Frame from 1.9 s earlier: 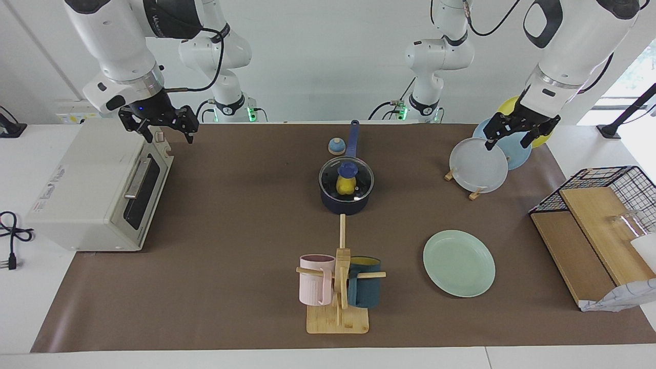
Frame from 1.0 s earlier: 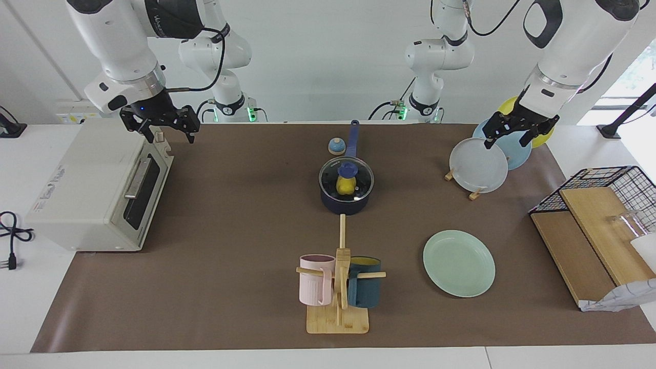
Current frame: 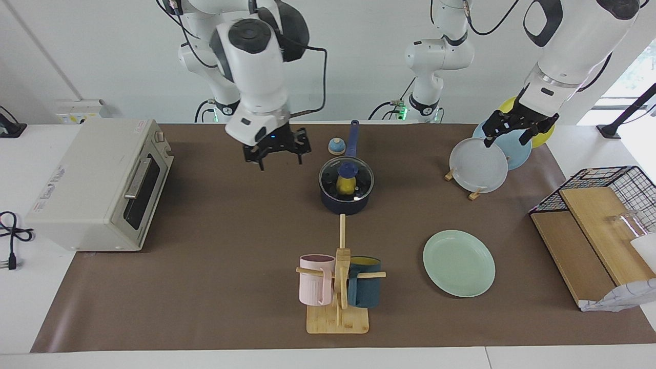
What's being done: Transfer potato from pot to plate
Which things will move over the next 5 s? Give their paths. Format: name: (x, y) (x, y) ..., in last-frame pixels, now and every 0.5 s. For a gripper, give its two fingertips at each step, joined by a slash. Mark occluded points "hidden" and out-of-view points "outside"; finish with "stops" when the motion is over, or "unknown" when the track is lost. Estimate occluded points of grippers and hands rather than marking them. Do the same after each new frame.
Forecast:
glass lid with blue knob: (346, 178) (346, 178) (346, 178) (346, 178) (346, 178) (346, 178) (324, 187) (249, 208) (211, 217) stops
robot's left gripper: (489, 145)/(522, 142) (489, 145)/(522, 142) (489, 145)/(522, 142) (489, 145)/(522, 142) (489, 145)/(522, 142) (489, 145)/(522, 142) (487, 143)/(520, 140) (487, 139)/(520, 137) (446, 131)/(479, 133) (362, 141)/(391, 141) (339, 172)/(366, 173)
robot's right gripper: (264, 168)/(299, 163) (321, 169)/(351, 165) (333, 169)/(361, 165) (333, 175)/(360, 170) (336, 176)/(356, 173) (337, 176)/(355, 173) (310, 184)/(330, 180) (217, 212)/(238, 206) (199, 214)/(220, 207) (195, 210)/(220, 202) (183, 189)/(218, 182)

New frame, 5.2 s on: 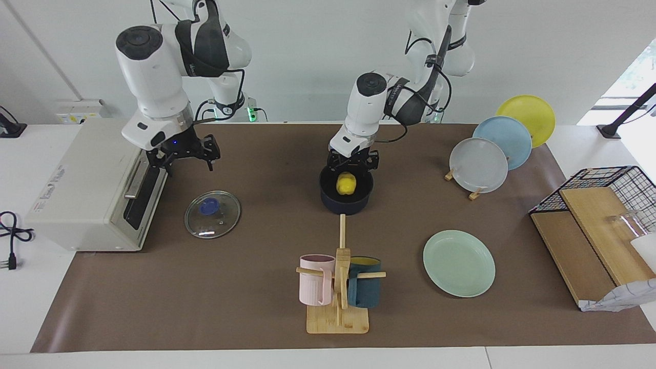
yellow potato: (346, 183) (346, 183) (345, 184) (343, 184) (345, 183) (363, 178) (452, 215) (471, 253) (465, 259) stops
robot's left gripper: (335, 175)/(362, 175) (332, 181)/(359, 182) (329, 184)/(354, 185) (333, 186)/(350, 186) (335, 185)/(353, 185) (367, 178)/(386, 176) (450, 216)/(470, 212) (460, 256)/(478, 253) (455, 260)/(474, 258) (458, 252)/(488, 250) (484, 190)/(518, 187)
robot's right gripper: (175, 176)/(211, 171) (145, 150)/(183, 148) (149, 149)/(186, 147) (148, 149)/(184, 148) (146, 149)/(183, 148) (138, 149)/(174, 149) stops

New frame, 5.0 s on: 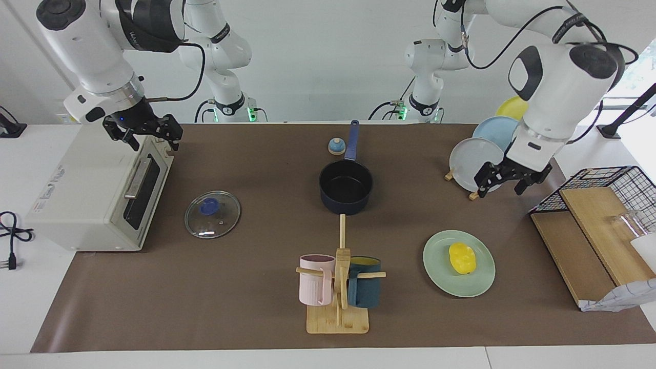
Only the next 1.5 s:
robot's left gripper: (482, 197)/(516, 194) (491, 135)/(525, 131) stops

